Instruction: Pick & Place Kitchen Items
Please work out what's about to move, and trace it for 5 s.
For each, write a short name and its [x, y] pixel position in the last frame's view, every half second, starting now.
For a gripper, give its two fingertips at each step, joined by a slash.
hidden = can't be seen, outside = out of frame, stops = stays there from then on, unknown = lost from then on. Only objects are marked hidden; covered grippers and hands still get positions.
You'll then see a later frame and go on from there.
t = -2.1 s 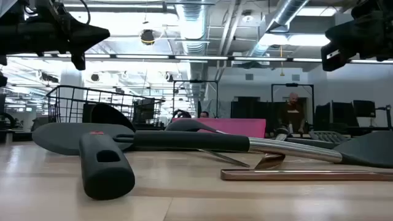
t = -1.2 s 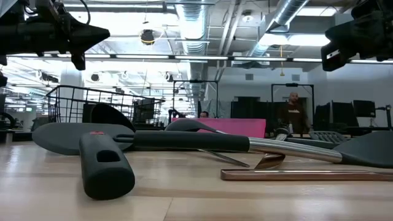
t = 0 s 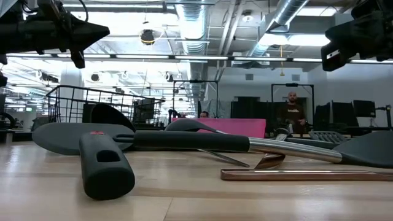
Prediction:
robot's left gripper: [110, 32]/[110, 32] [110, 31]/[110, 31] [107, 22]/[107, 22] [105, 25]/[105, 24] [103, 18]/[103, 11] [121, 12]/[122, 5] [110, 9]/[112, 3] [104, 18]/[106, 13] [109, 39]/[111, 34] [110, 51]/[112, 45] [110, 52]/[112, 46]
robot's right gripper: [327, 33]/[325, 34] [327, 18]/[325, 19] outside outside [318, 2]/[317, 6] outside/[305, 11] [284, 10]/[297, 15] [274, 41]/[287, 45] [274, 79]/[289, 82] [291, 101]/[309, 101] [307, 124]/[325, 120]

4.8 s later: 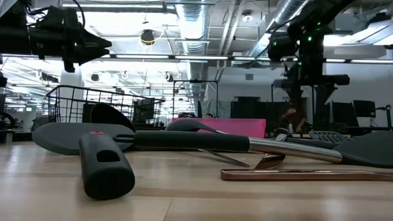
black slotted spatula: [348, 138] [348, 138] [348, 138] [348, 138] [348, 138] [348, 138] [340, 138] [333, 138] [329, 135] [325, 119] [293, 98]
robot's right gripper: [300, 115]/[318, 113] [315, 131]/[333, 126] [334, 139]/[355, 132] [334, 151]/[357, 145] [334, 152]/[357, 146] [334, 152]/[358, 146] [332, 152]/[346, 150] [331, 150]/[337, 149] [312, 143]/[318, 142] [305, 121]/[310, 120] [272, 98]/[276, 97]

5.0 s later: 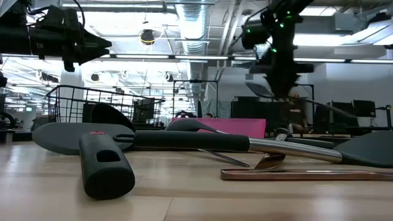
black slotted spatula: [296, 99] [255, 85] [216, 69] [194, 49] [173, 30] [157, 16] [154, 14] [155, 14] [154, 15] [142, 14] [128, 22]
robot's left gripper: [110, 52]/[112, 46] [110, 51]/[112, 46] [110, 51]/[112, 46] [110, 52]/[112, 43] [117, 56]/[121, 44] [138, 39]/[143, 28] [155, 31]/[161, 21] [158, 34]/[162, 29] [161, 30]/[161, 30] [150, 32]/[150, 32] [135, 18]/[135, 18]
robot's right gripper: [276, 100]/[280, 99] [241, 87]/[243, 87] [204, 69]/[207, 70] [178, 43]/[180, 45] [153, 6]/[156, 9] outside outside outside outside outside outside/[192, 7]

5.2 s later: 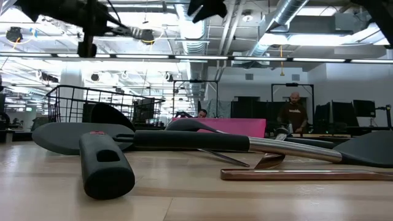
black slotted spatula: [125, 29] [122, 25] [119, 21] [119, 37] [112, 28] [121, 23] [123, 22] [128, 26] [133, 33] [139, 41] [140, 39]
robot's left gripper: [127, 32]/[127, 32] outside outside [123, 32]/[123, 32] [129, 23]/[129, 23] [141, 17]/[141, 17] [148, 19]/[148, 19] [148, 22]/[148, 21] [156, 28]/[156, 28] [162, 32]/[162, 32] [163, 29]/[163, 29]
robot's right gripper: [190, 17]/[195, 23] [196, 18]/[200, 24] [199, 20]/[203, 26] [200, 21]/[203, 27] [197, 20]/[201, 25] [197, 20]/[200, 25] [209, 29]/[212, 33] [227, 8]/[230, 15] [239, 4]/[241, 12] [250, 6]/[252, 14] [245, 13]/[248, 21]

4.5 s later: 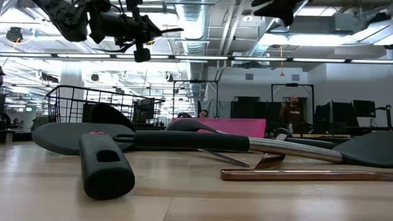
black slotted spatula: [139, 41] [140, 39] [141, 39] [142, 38] [143, 38] [144, 40] [146, 47] [147, 48] [147, 46] [147, 44] [150, 46]
robot's left gripper: [162, 32]/[162, 32] [163, 29]/[163, 29] [163, 28]/[163, 28] [164, 28]/[164, 28] [164, 27]/[164, 27] [166, 32]/[166, 32] [169, 37]/[169, 37] [169, 37]/[169, 37] [169, 37]/[169, 37] stops
robot's right gripper: [250, 6]/[252, 14] [245, 13]/[248, 21] [245, 13]/[248, 21] [245, 14]/[248, 21] [244, 11]/[247, 19] [242, 9]/[245, 18] [203, 17]/[205, 30] [185, 18]/[187, 35] [182, 17]/[184, 34] [179, 21]/[181, 37] [181, 29]/[181, 30]

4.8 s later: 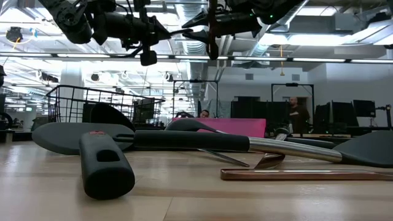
black slotted spatula: [147, 44] [154, 49] [161, 54] [168, 58] [143, 68] [129, 75] [127, 84] [124, 94] [122, 103] [121, 114] [121, 117]
robot's left gripper: [169, 35]/[169, 35] [171, 34]/[171, 32] [173, 18]/[172, 8] outside outside outside outside outside outside outside outside
robot's right gripper: [180, 26]/[181, 32] [181, 30]/[181, 30] [189, 30]/[189, 30] [197, 51]/[198, 52] [183, 58]/[183, 58] [180, 61]/[180, 62] [179, 64]/[179, 64] [173, 60]/[174, 62] [163, 52]/[165, 56] [160, 51]/[167, 58] [207, 53]/[212, 62]

